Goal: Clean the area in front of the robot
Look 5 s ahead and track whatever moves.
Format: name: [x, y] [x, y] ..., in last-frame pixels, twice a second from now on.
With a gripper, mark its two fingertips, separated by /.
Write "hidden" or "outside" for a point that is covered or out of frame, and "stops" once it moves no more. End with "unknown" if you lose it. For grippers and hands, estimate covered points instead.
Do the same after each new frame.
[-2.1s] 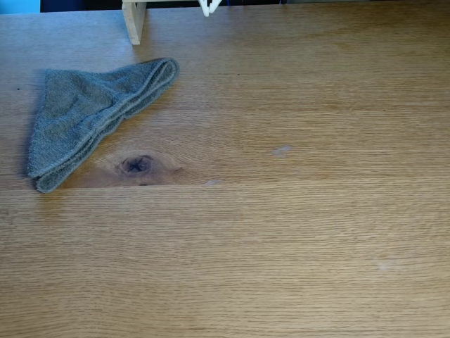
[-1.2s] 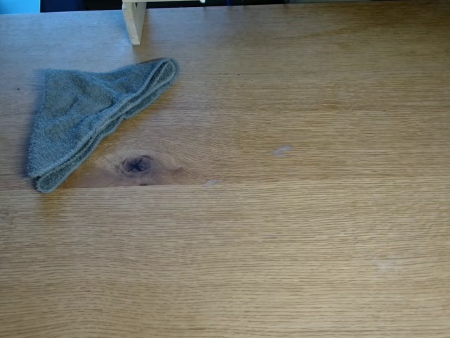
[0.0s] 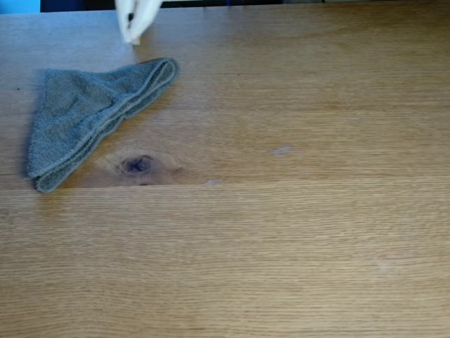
grey cloth: [89, 113] [89, 113] [87, 114] [85, 116] [97, 116] [165, 112] [233, 108] [282, 123] [296, 145] [300, 162] [264, 165]
white robot gripper: [127, 42]/[131, 40] [95, 77]/[117, 90] [88, 88]/[110, 101] [88, 94]/[104, 103] [99, 97]/[111, 102] [158, 87]/[172, 85] [216, 77]/[233, 69] [262, 97]/[281, 84] [280, 132]/[298, 119] [279, 151]/[298, 135] [250, 150]/[270, 138]

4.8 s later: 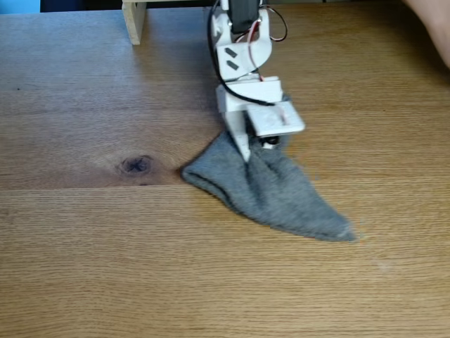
grey cloth: [266, 180] [260, 142] [306, 171] [286, 206] [226, 178] [203, 171] [208, 172] [213, 173] [234, 190] [199, 190] [164, 173]
white robot gripper: [247, 163]/[267, 149] [254, 132]/[274, 123] [289, 159]/[307, 143] [269, 187]/[289, 172] [215, 152]/[237, 148] [187, 135]/[211, 134] [193, 142]/[217, 141] [200, 148]/[223, 147] [222, 169]/[245, 164] [184, 170]/[207, 168] [144, 147]/[168, 149]

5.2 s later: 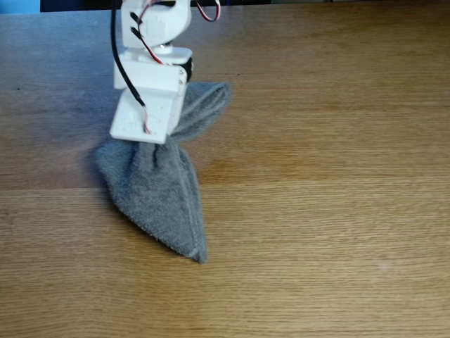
grey cloth: [162, 166] [127, 149] [91, 131] [64, 116] [68, 115] stops
white robot gripper: [141, 137]/[165, 139] [116, 124]/[137, 129] [91, 110]/[109, 118] [69, 92]/[87, 102] [76, 58]/[101, 66] [135, 38]/[150, 40] [194, 18]/[198, 14] [204, 24]/[208, 20] [213, 16]/[217, 13] stops

